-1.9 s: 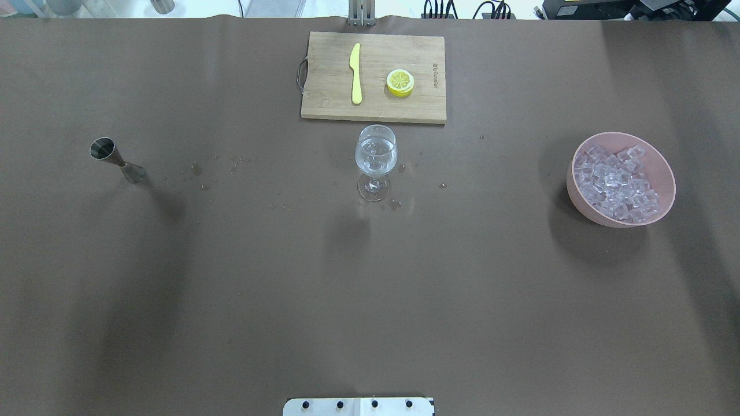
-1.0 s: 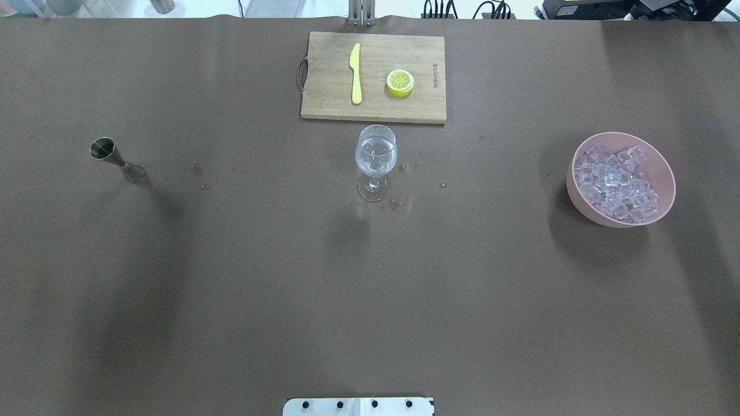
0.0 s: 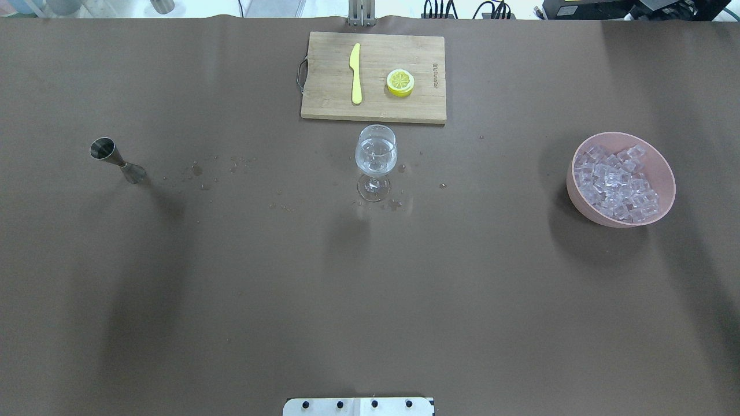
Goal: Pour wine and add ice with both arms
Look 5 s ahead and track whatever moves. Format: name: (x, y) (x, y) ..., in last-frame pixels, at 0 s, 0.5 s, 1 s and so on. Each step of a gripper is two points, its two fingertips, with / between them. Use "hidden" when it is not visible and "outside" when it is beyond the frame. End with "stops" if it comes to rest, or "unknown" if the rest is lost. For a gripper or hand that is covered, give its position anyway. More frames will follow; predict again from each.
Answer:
robot's left gripper: outside outside outside outside outside/(9, 88) (25, 101)/(73, 107) (64, 129)/(114, 132) (71, 145)/(121, 142) (94, 148)/(139, 141) (95, 148)/(140, 141) (86, 149)/(132, 143)

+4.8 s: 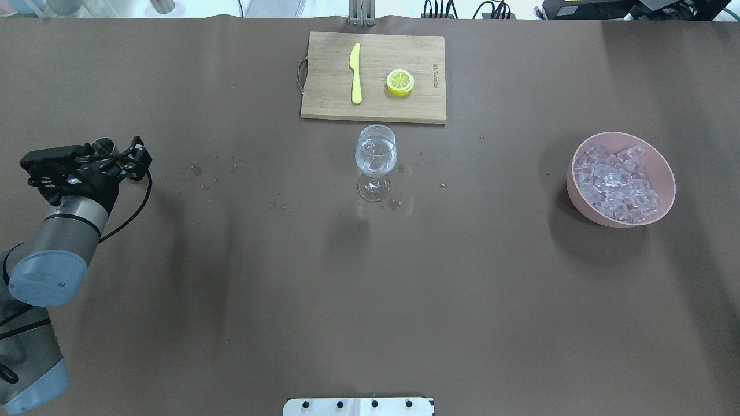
steel jigger: (119, 161) (119, 161) (119, 161) (119, 161) (119, 161) (119, 161) (115, 161) (113, 157) (125, 152) (160, 155) (195, 158)
robot's left gripper: (93, 146)/(139, 140) (76, 151)/(123, 146) (85, 150)/(130, 146) (93, 153)/(136, 149) (100, 155)/(142, 152) (111, 152)/(143, 149) (116, 153)/(128, 152) (115, 154)/(126, 153) (123, 138)/(134, 139) (164, 135)/(173, 140) (203, 149)/(211, 156)

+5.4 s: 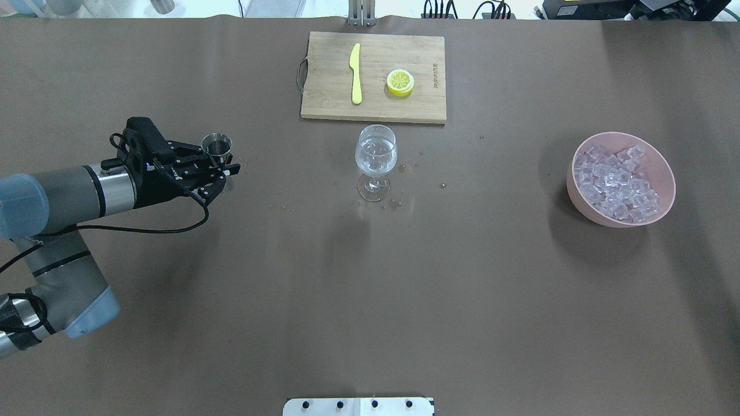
steel jigger: (221, 161) (262, 155) (303, 148) (325, 145) (330, 145) (334, 145) (336, 143) (339, 144) (340, 143) (341, 139) (345, 135)
robot's left gripper: (234, 159)/(240, 167) (284, 164)/(288, 174) (321, 156)/(325, 166) (338, 148)/(343, 158) (342, 145)/(348, 156) (343, 142)/(348, 153) (343, 139)/(348, 150) (342, 144)/(347, 155) (343, 145)/(347, 156) (336, 139)/(339, 151) (335, 136)/(337, 149)

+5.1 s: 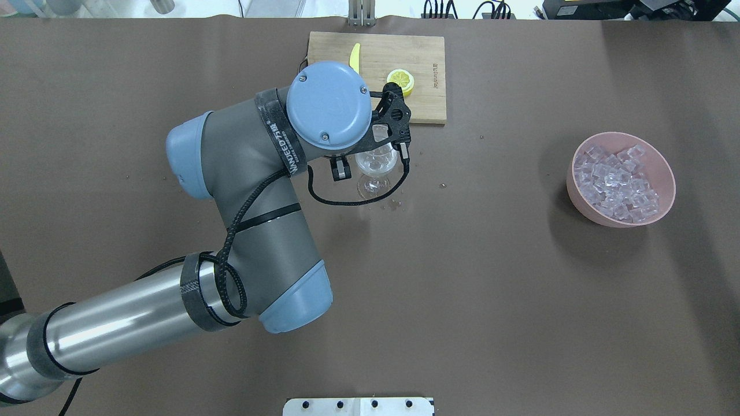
steel jigger: (346, 134) (351, 132) (357, 130) (361, 129) (356, 126) (334, 119) (302, 113) (269, 107) (234, 113) (183, 108) (117, 95)
robot's left gripper: (334, 136)/(336, 149) (332, 135)/(334, 148) (336, 135)/(337, 148) (338, 134)/(339, 147) (339, 133)/(340, 146) (337, 122)/(339, 135) (298, 100)/(302, 112) (275, 104)/(281, 114) (245, 117)/(253, 125) (194, 112)/(204, 117) (122, 93)/(134, 94)

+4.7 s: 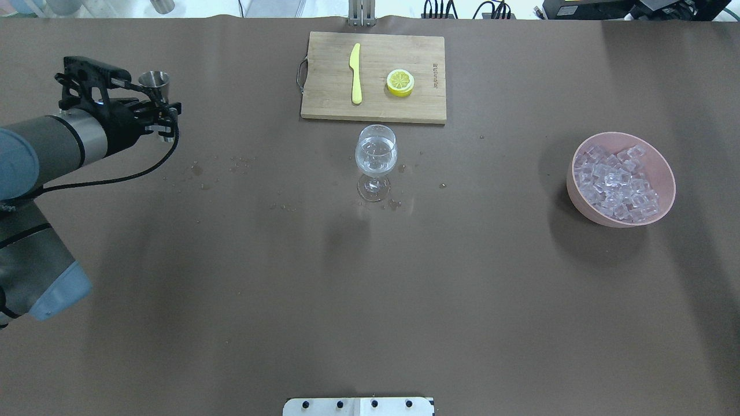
steel jigger: (160, 102) (105, 97) (105, 117) (111, 133) (131, 134) (146, 134) (153, 136) (159, 138) (160, 142) stops
robot's left gripper: (169, 104)/(180, 107) (105, 88)/(117, 87) (101, 104)/(113, 102) (111, 127)/(122, 125) (132, 128)/(143, 127) (146, 129)/(157, 128) (152, 132)/(162, 131) (157, 129)/(168, 130) (151, 129)/(175, 131) (146, 129)/(179, 133) (130, 130)/(171, 135)

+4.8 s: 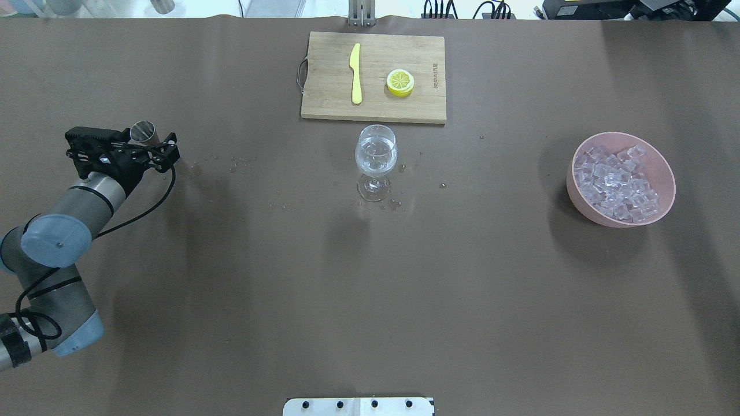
robot's left gripper: (135, 131)/(176, 136) (126, 126)/(166, 131) (125, 116)/(166, 121) (89, 102)/(132, 108) (4, 86)/(53, 102) outside outside outside outside outside outside
robot's right gripper: outside outside outside outside outside outside outside outside outside outside (709, 158)/outside

